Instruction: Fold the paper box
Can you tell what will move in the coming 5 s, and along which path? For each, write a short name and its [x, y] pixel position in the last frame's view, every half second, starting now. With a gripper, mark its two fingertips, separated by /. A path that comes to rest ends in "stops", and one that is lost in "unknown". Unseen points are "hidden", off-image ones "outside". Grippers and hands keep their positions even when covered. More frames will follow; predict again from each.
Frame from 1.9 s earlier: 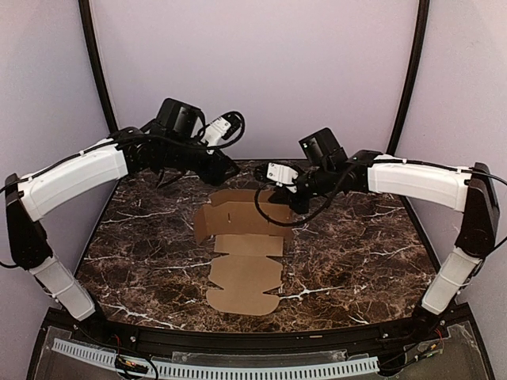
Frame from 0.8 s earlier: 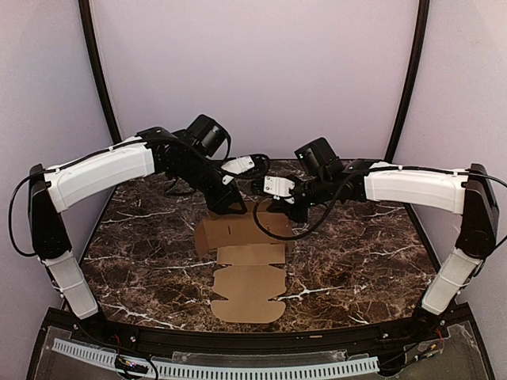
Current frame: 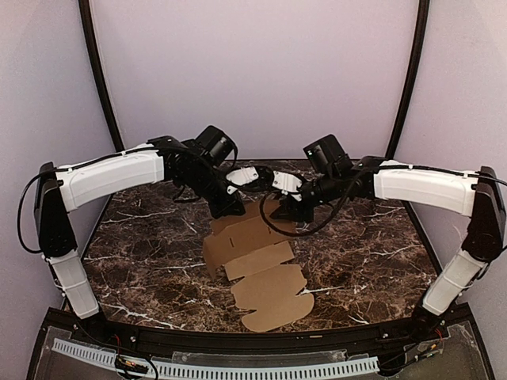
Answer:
brown cardboard box blank: [258, 260] [259, 257] [261, 256] [262, 246] [263, 236] [262, 235] [255, 236] [272, 242] [267, 243] [265, 236] [268, 233]
robot's left gripper: [243, 212]/[243, 213] [241, 211]/[242, 211] [243, 212]/[243, 213] [236, 214]/[236, 214] [228, 193]/[228, 194] [231, 198]/[232, 198] [227, 198]/[228, 198] [230, 207]/[231, 208] [225, 214]/[226, 214] [223, 207]/[223, 208] [225, 202]/[225, 202]
robot's right gripper: [273, 216]/[274, 203] [304, 220]/[307, 206] [295, 226]/[298, 215] [301, 234]/[304, 226] [294, 227]/[297, 224] [290, 220]/[291, 216] [273, 232]/[278, 220] [269, 239]/[276, 223] [275, 228]/[283, 213] [281, 230]/[289, 220] [284, 223]/[287, 219]

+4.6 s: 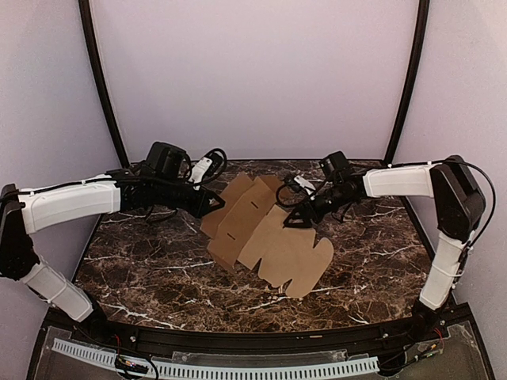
brown cardboard box blank: [265, 234] [269, 233] [273, 232] [277, 232] [279, 238] [280, 244] [282, 249] stops
robot's left gripper: [224, 204]/[224, 204] [223, 200]/[223, 200] [226, 194]/[227, 194] [234, 202]/[234, 202] [236, 207]/[236, 206] [235, 214]/[236, 214] [236, 224]/[236, 223] [235, 226]/[235, 226] stops
robot's right gripper: [285, 224]/[291, 217] [285, 220]/[287, 218] [289, 209]/[290, 208] [290, 217]/[291, 214] [287, 221]/[290, 211] [285, 226]/[287, 223] [282, 237]/[284, 233] [277, 253]/[280, 246] [278, 255]/[282, 249] [283, 251]/[286, 247] [288, 249]/[292, 247]

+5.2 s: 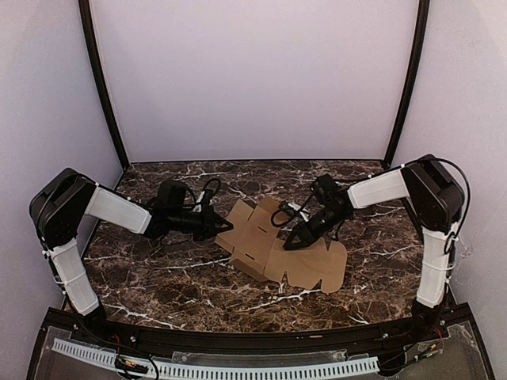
brown cardboard box blank: [280, 247] [280, 242] [281, 236] [279, 231] [282, 227] [286, 232] [287, 238] [286, 238] [285, 237] [283, 236] [277, 236]
robot's left gripper: [232, 227]/[232, 227] [234, 222]/[234, 221] [232, 225]/[232, 224] [231, 223]/[231, 222] [231, 227]/[231, 226] [235, 232]/[236, 232] [237, 239]/[237, 238] [236, 241]/[237, 241] [236, 241]/[237, 241] [235, 238]/[236, 238] [227, 222]/[228, 222]
robot's right gripper: [286, 247]/[290, 245] [281, 255]/[283, 236] [288, 276]/[288, 254] [286, 260]/[288, 248] [290, 248]/[291, 244] [290, 252]/[290, 249] [291, 251]/[292, 248] [292, 249]/[295, 242] [291, 249]/[294, 240] [289, 246]/[293, 235] [302, 222]/[306, 208]

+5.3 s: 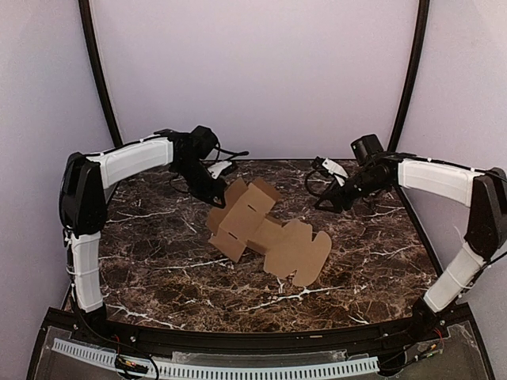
brown cardboard box blank: [268, 232] [258, 265] [254, 263] [254, 267] [255, 275] [256, 279] [256, 284] [257, 284] [257, 278] [250, 265] [247, 264]
robot's left gripper: [224, 207]/[225, 208] [237, 220]/[237, 220] [240, 209]/[241, 211] [239, 219]/[240, 220] [245, 228]/[246, 232] [241, 205]/[249, 220] [178, 236]/[204, 236] [197, 261]/[211, 258] [214, 245]/[215, 245] [210, 229]/[210, 229] [210, 228]/[213, 229]
robot's right gripper: [316, 207]/[322, 197] [311, 198]/[316, 193] [295, 227]/[297, 222] [287, 231]/[288, 226] [295, 208]/[296, 197] [284, 186]/[287, 169] [261, 192]/[264, 181] [262, 214]/[267, 202] [265, 215]/[267, 199] [264, 220]/[265, 211] [265, 220]/[265, 220]

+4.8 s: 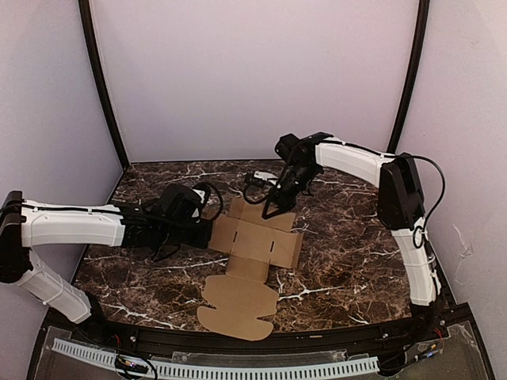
brown cardboard box blank: [249, 264] [252, 265] [261, 265] [271, 264] [279, 265] [282, 265] [276, 253] [273, 253] [267, 250] stops
robot's left gripper: [209, 229]/[210, 229] [202, 223]/[220, 229] [178, 220]/[196, 224] [214, 242]/[226, 247] [232, 237]/[242, 243] [235, 242]/[245, 249] [244, 225]/[255, 234] [241, 227]/[253, 235] [244, 227]/[254, 233] [249, 222]/[255, 226] [249, 221]/[257, 227]
robot's right gripper: [264, 218]/[265, 216] [266, 215]/[266, 214] [268, 218]/[267, 217] [266, 216]/[266, 216] [269, 214]/[269, 213] [277, 218]/[277, 218] [272, 198]/[272, 198] [276, 206]/[276, 206] [279, 223]/[279, 212] [272, 226]/[273, 214] [277, 222]/[279, 211]

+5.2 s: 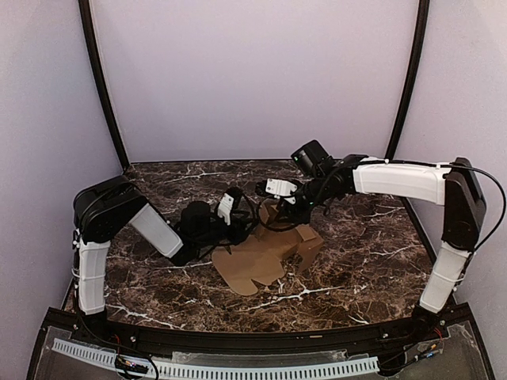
brown cardboard box blank: [268, 249] [271, 245] [283, 245] [294, 245] [287, 241] [281, 241] [280, 238] [276, 229] [273, 229] [269, 242] [264, 255]
robot's left gripper: [249, 215]/[259, 222] [263, 217]/[272, 227] [266, 220]/[274, 230] [265, 222]/[273, 231] [243, 231]/[252, 234] [245, 244]/[255, 247] [243, 243]/[253, 246] [242, 243]/[253, 246] [230, 204]/[246, 213] [192, 211]/[210, 216] [206, 216]/[220, 221]
robot's right gripper: [276, 221]/[278, 210] [275, 226]/[276, 215] [285, 217]/[288, 206] [304, 193]/[310, 181] [348, 222]/[356, 221] [335, 226]/[340, 230] [331, 223]/[333, 226] [331, 226]/[331, 226] [314, 189]/[314, 189] [300, 188]/[300, 188] [290, 205]/[290, 205]

